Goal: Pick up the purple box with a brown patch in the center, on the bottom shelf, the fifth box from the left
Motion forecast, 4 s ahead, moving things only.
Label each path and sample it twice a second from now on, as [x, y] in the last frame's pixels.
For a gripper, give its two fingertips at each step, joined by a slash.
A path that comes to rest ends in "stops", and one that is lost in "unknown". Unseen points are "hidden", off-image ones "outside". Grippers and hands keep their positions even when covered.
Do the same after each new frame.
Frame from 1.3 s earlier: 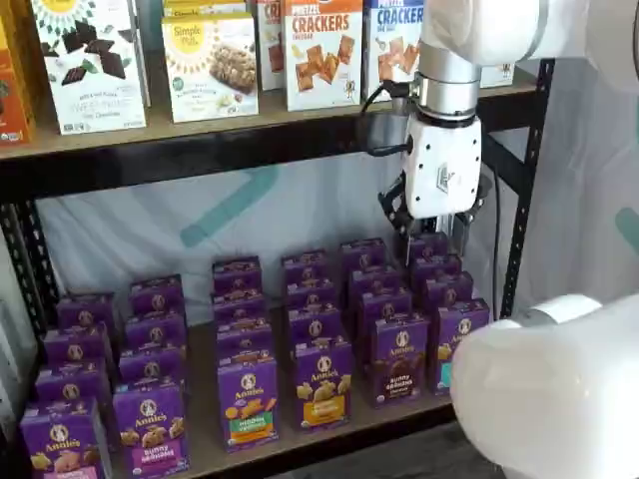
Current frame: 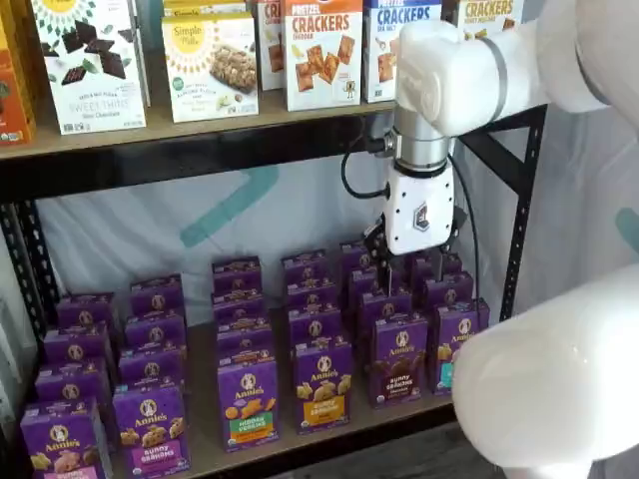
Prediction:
white robot gripper: [389, 296]/[440, 285] [385, 313]/[435, 302] [381, 325]/[428, 314] [378, 330]/[423, 319] [378, 338]/[421, 327] [381, 345]/[423, 334] [383, 348]/[424, 337] [382, 345]/[422, 334] [379, 342]/[418, 331]

